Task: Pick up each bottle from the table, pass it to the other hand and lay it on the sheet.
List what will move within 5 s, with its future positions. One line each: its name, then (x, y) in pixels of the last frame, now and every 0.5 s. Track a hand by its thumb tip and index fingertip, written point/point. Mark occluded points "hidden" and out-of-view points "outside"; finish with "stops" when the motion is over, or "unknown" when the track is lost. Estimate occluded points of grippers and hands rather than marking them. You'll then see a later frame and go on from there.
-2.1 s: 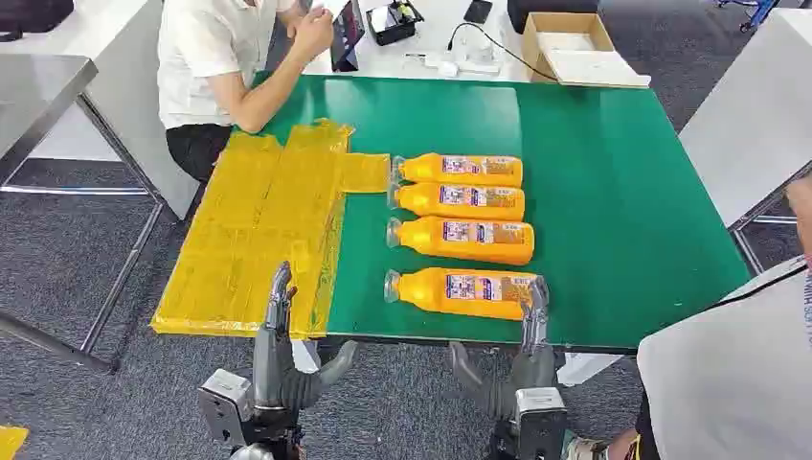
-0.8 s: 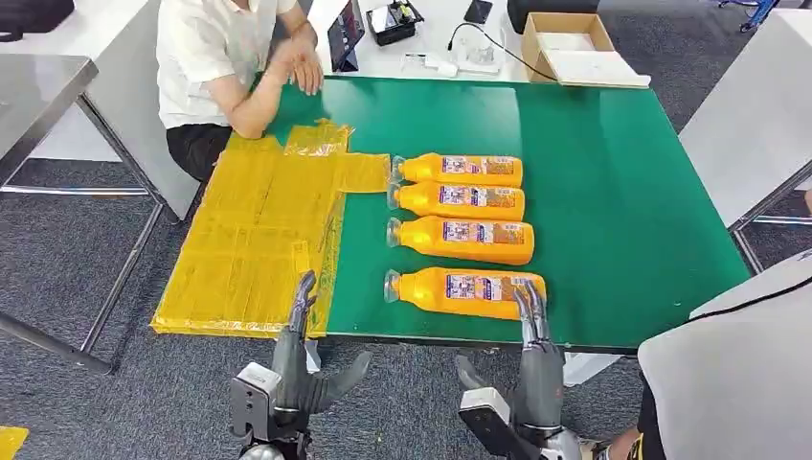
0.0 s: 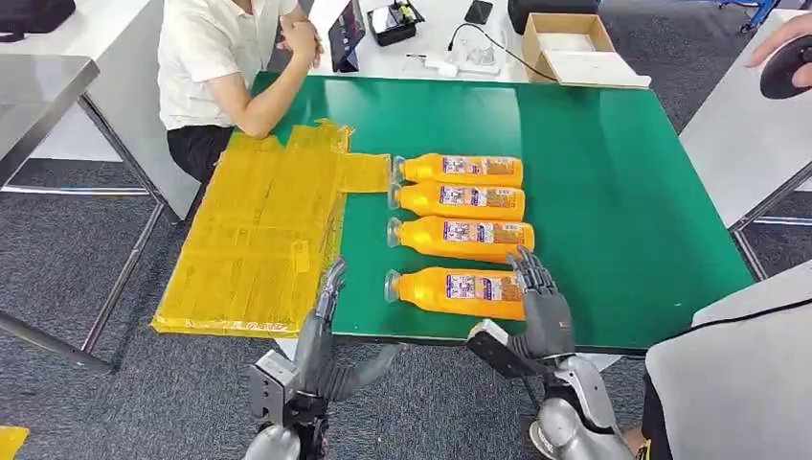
orange detergent bottle: (466, 292) (466, 288) (466, 284) (466, 282) (466, 282) (466, 282) (466, 278) (464, 278) (453, 282) (426, 294) (384, 314)
left robot hand: (397, 347)/(340, 259) (402, 345)/(344, 256) (405, 345)/(347, 255) (406, 346)/(349, 257) (406, 346)/(348, 259) (406, 346)/(346, 258) (403, 342)/(348, 257) (399, 337)/(345, 256) (390, 337)/(342, 266) (386, 346)/(347, 287) (405, 354)/(353, 301)
right robot hand: (477, 334)/(513, 254) (473, 321)/(498, 253) (469, 312)/(486, 252) (464, 311)/(481, 251) (464, 311)/(483, 249) (467, 311)/(486, 249) (483, 308)/(484, 259) (486, 311)/(485, 262) (471, 319)/(475, 269) (437, 342)/(447, 283) (405, 367)/(407, 299)
human hand (seated person) on the left: (287, 20)/(313, 34) (295, 19)/(317, 31) (295, 20)/(315, 32) (289, 25)/(311, 36) (298, 23)/(317, 33) (291, 23)/(315, 33) (290, 22)/(310, 29) (292, 18)/(307, 23) (296, 14)/(310, 19) (293, 6)/(308, 6) (288, 4)/(303, 1)
human hand (seated person) on the right: (302, 33)/(318, 58) (306, 30)/(322, 52) (307, 29)/(323, 50) (307, 30)/(323, 52) (311, 30)/(326, 50) (311, 33)/(326, 55) (308, 33)/(322, 55) (308, 35)/(320, 57) (310, 37)/(321, 58) (309, 28)/(319, 46) (309, 23)/(320, 40)
human hand with red bracelet (operator): outside outside outside outside outside (810, 203)/(802, 187) (808, 179)/(776, 189) (803, 151)/(747, 193) (797, 156)/(751, 193) outside outside
human hand with black-topped controller (operator): (794, 81)/(749, 64) (785, 104)/(741, 89) (777, 113)/(737, 98) (772, 109)/(742, 90) (771, 137)/(754, 111) (771, 144)/(750, 121) (784, 132)/(753, 127) (788, 82)/(762, 81) (797, 64)/(783, 36) outside outside

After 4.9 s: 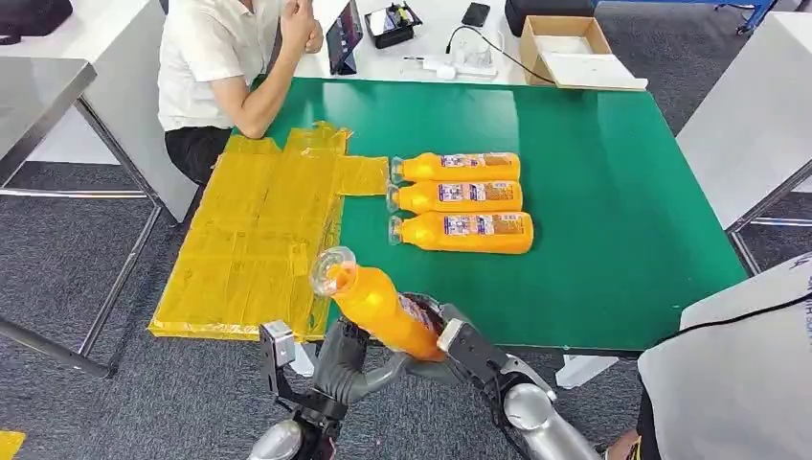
orange detergent bottle: (386, 313) (378, 319) (375, 322) (372, 323) (362, 316) (344, 297) (324, 278) (297, 269) (278, 269) stops
left robot hand: (406, 357)/(354, 302) (400, 339)/(350, 295) (396, 333)/(353, 290) (392, 326)/(355, 285) (383, 317)/(350, 276) (372, 306)/(337, 255) (364, 303)/(350, 247) (347, 298)/(340, 246) (334, 287)/(323, 247) (339, 283)/(329, 232) (365, 289)/(352, 217)
right robot hand: (409, 366)/(407, 296) (393, 370)/(405, 311) (393, 371)/(402, 313) (391, 373)/(398, 311) (385, 369)/(388, 288) (384, 345)/(390, 261) (426, 326)/(421, 245) (443, 310)/(434, 237) (436, 307)/(425, 235) (432, 309)/(422, 236) (436, 315)/(426, 240)
human hand (seated person) on the left: (289, 4)/(304, 1) (282, 4)/(299, 0) (280, 4)/(297, 0) (278, 4)/(294, 0) (278, 3)/(295, 0) (281, 3)/(300, 0) (283, 3)/(304, 0) (287, 4)/(310, 0) (302, 12)/(320, 14) (347, 85)/(361, 97) (389, 193)/(402, 212)
human hand (seated person) on the right: (310, 24)/(321, 41) (307, 20)/(318, 36) (306, 20)/(318, 34) (305, 20)/(317, 35) (302, 24)/(313, 41) (302, 22)/(314, 37) (304, 23)/(315, 36) (306, 22)/(317, 35) (309, 27)/(321, 39) (306, 61)/(321, 74) (300, 99)/(317, 114)
human hand with red bracelet (operator): outside outside outside outside outside outside (618, 147)/(590, 159) (595, 139)/(566, 152) (607, 115)/(580, 130) (678, 75)/(649, 89) (724, 53)/(694, 65)

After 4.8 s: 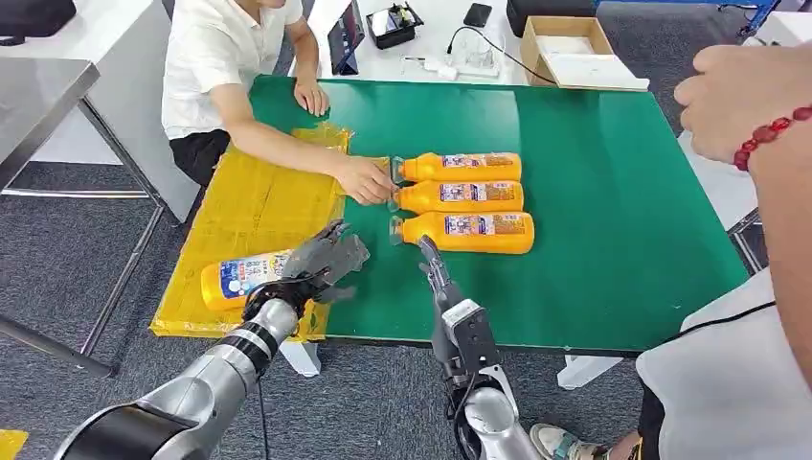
orange detergent bottle: (279, 274) (279, 274) (279, 273) (292, 222) (304, 176) (308, 157) (312, 137) (314, 134) stops
orange detergent bottle: (462, 231) (468, 262) (470, 284) (469, 286) (470, 283) (470, 277) (471, 271) (473, 262) (443, 259) (425, 245) (406, 243)
left robot hand: (354, 292)/(343, 222) (382, 285)/(366, 208) (379, 262)/(330, 185) (319, 262)/(244, 192) (285, 268)/(204, 202) (295, 267)/(217, 198) (304, 266)/(230, 194) (310, 264)/(237, 191) (341, 287)/(286, 216) (360, 320)/(323, 256) (366, 327)/(331, 264)
right robot hand: (434, 314)/(424, 238) (439, 318)/(429, 245) (450, 323)/(447, 251) (471, 320)/(495, 249) (484, 315)/(522, 247) (485, 307)/(518, 246) (486, 300)/(513, 244) (496, 291)/(515, 245) (474, 300)/(489, 252) (452, 292)/(469, 241) (432, 292)/(450, 238)
human hand (seated person) on the left: (383, 175)/(398, 192) (397, 221)/(408, 243) (406, 246)/(409, 272) (359, 202)/(367, 224) (324, 153)/(338, 171) (327, 114)/(342, 126) (329, 74)/(347, 80) (313, 14)/(327, 14) (313, 1)/(328, 0) (317, 1)/(334, 1) (318, 1)/(336, 3)
human hand (seated person) on the right: (299, 99)/(317, 114) (300, 98)/(317, 114) (300, 97)/(316, 112) (299, 97)/(316, 112) (300, 93)/(317, 109) (303, 84)/(319, 101) (305, 75)/(322, 93) (316, 23)/(329, 27) (324, 9)/(336, 13) stops
human hand with red bracelet (operator): (724, 53)/(694, 65) outside outside outside outside outside outside outside (810, 213)/(802, 201) (807, 104)/(785, 132) (808, 107)/(790, 141)
human hand with black-topped controller (operator): outside outside (787, 58)/(764, 26) (737, 70)/(706, 42) (698, 87)/(672, 60) (678, 104)/(659, 77) (659, 121)/(646, 93) (687, 108)/(664, 97) (758, 76)/(737, 46) outside outside

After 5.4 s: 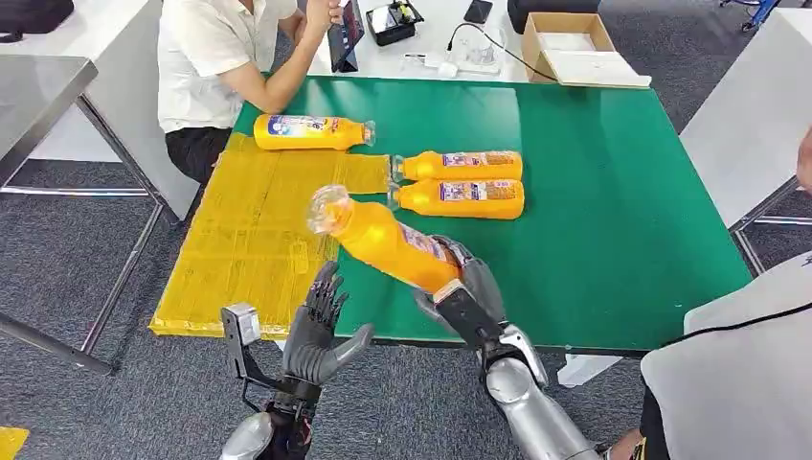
orange detergent bottle: (390, 245) (355, 255) (337, 265) (331, 277) (318, 275) (300, 263) (283, 251) (284, 245) (290, 241) (296, 236) (306, 241)
left robot hand: (369, 327)/(332, 263) (360, 305)/(313, 257) (357, 295)/(305, 264) (354, 290)/(303, 265) (342, 282)/(291, 255) (326, 270)/(273, 245) (310, 259)/(255, 235) (312, 258)/(270, 227) (318, 259)/(294, 220) (324, 260)/(317, 213) (349, 262)/(340, 204)
right robot hand: (416, 295)/(435, 238) (383, 314)/(395, 255) (365, 327)/(376, 266) (364, 336)/(375, 275) (362, 341)/(377, 277) (357, 344)/(376, 272) (352, 346)/(376, 267) (338, 355)/(359, 271) (322, 364)/(337, 279) (306, 374)/(316, 286) (307, 378)/(316, 293)
human hand with red bracelet (operator): (810, 137)/(799, 168) (810, 141)/(795, 178) (809, 142)/(789, 186) (809, 151)/(788, 193) (794, 144)/(770, 178) (767, 122)/(738, 146) (741, 100)/(707, 114) (695, 100)/(661, 113) (644, 106)/(612, 119) (594, 112)/(563, 126) (675, 83)/(640, 109)

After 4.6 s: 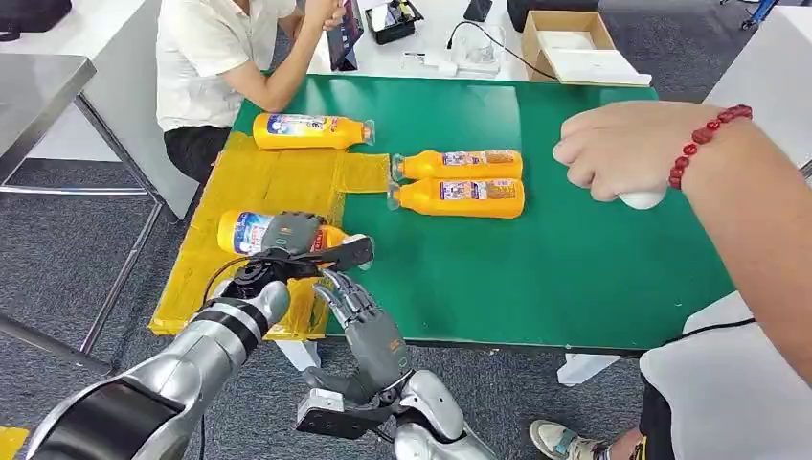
orange detergent bottle: (294, 238) (309, 242) (321, 245) (321, 245) (320, 246) (320, 246) (319, 235) (316, 206) (314, 177) stops
orange detergent bottle: (458, 198) (458, 198) (458, 198) (460, 203) (467, 229) (475, 255) (479, 270) (479, 269) (478, 267) (478, 261) (458, 255)
left robot hand: (324, 262)/(317, 216) (356, 262)/(345, 200) (370, 255)/(348, 182) (323, 229)/(265, 162) (321, 256)/(258, 186) (319, 283)/(251, 209) (321, 298)/(253, 223) (330, 297)/(267, 220) (339, 296)/(280, 218) (346, 295)/(288, 216) (349, 296)/(294, 219)
right robot hand: (304, 371)/(315, 286) (307, 380)/(317, 294) (313, 388)/(321, 303) (339, 386)/(348, 305) (403, 356)/(428, 277) (468, 325)/(507, 250) (503, 303)/(547, 234) (493, 295)/(530, 234) (484, 287)/(512, 234) (482, 284)/(506, 238) (465, 285)/(487, 243)
human hand (seated person) on the left: (320, 1)/(340, 3) (319, 1)/(339, 2) (320, 2)/(340, 3) (329, 19)/(349, 27) (350, 95)/(365, 111) (372, 171)/(380, 196) (372, 183)/(379, 209) (340, 100)/(353, 115) (308, 17)/(327, 21) (314, 1)/(335, 2) (322, 2)/(343, 2)
human hand (seated person) on the right: (330, 9)/(344, 13) (329, 8)/(342, 11) (327, 9)/(341, 12) (318, 22)/(335, 28) (309, 49)/(325, 59) (300, 76)/(315, 89) (298, 79)/(312, 93) (308, 46)/(322, 55) (318, 13)/(332, 17) (327, 12)/(341, 15) (332, 17)/(346, 20)
human hand with red bracelet (operator): (591, 114)/(561, 128) (696, 76)/(659, 104) (780, 44)/(738, 84) outside outside outside outside outside outside outside outside
human hand with black-topped controller (operator): outside outside outside outside outside outside (683, 103)/(652, 80) (678, 110)/(654, 82) (672, 117)/(657, 83) (726, 96)/(694, 92) (768, 80)/(722, 98)

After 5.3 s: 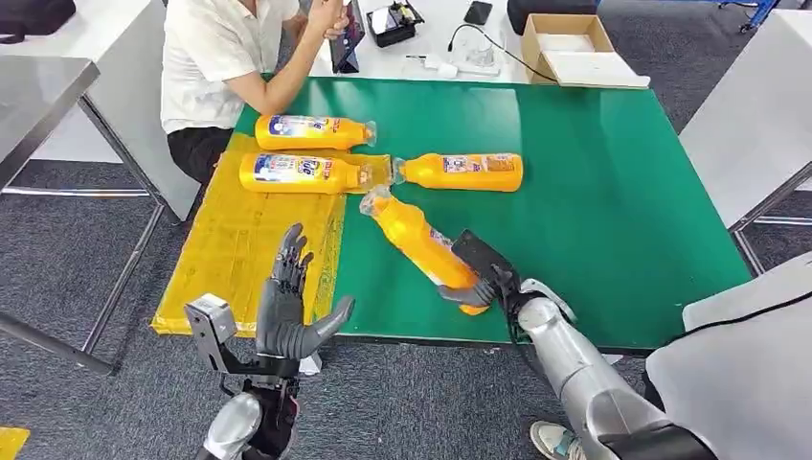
orange detergent bottle: (430, 252) (383, 258) (342, 283) (349, 289) (354, 291) (358, 293) (361, 295) stops
left robot hand: (350, 299)/(298, 225) (364, 318)/(322, 250) (373, 324)/(317, 274) (367, 320)/(314, 273) (360, 309)/(313, 270) (366, 314)/(319, 271) (377, 330)/(330, 276) (377, 324)/(334, 278) (376, 313)/(334, 274) stops
right robot hand: (440, 290)/(463, 247) (391, 309)/(412, 253) (367, 350)/(379, 278) (364, 352)/(381, 288) (358, 348)/(384, 290) (361, 350)/(386, 290) (373, 353)/(389, 290) (370, 347)/(388, 287) (366, 341)/(390, 284) (363, 343)/(389, 286) (362, 346)/(391, 288)

